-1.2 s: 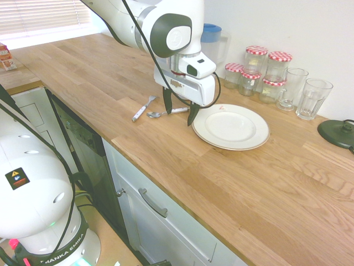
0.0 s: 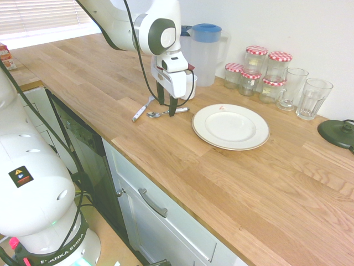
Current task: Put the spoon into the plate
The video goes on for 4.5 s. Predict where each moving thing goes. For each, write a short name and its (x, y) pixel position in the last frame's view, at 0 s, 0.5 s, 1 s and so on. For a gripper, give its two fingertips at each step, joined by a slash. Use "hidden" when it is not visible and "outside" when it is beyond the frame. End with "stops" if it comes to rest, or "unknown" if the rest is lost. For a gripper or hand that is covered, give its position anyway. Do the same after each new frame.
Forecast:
metal spoon with white handle: (168, 112) (168, 112) (168, 112) (168, 112) (170, 109) (175, 105) (201, 116) (222, 125) (223, 127) (224, 129)
robot gripper: (161, 105)/(171, 116) (169, 107)/(179, 118) (173, 108)/(180, 117) (176, 110)/(180, 116) (179, 106)/(182, 111) (183, 101)/(186, 105) (210, 112)/(213, 117) (231, 121)/(234, 127) (227, 116)/(234, 125) (224, 112)/(233, 123)

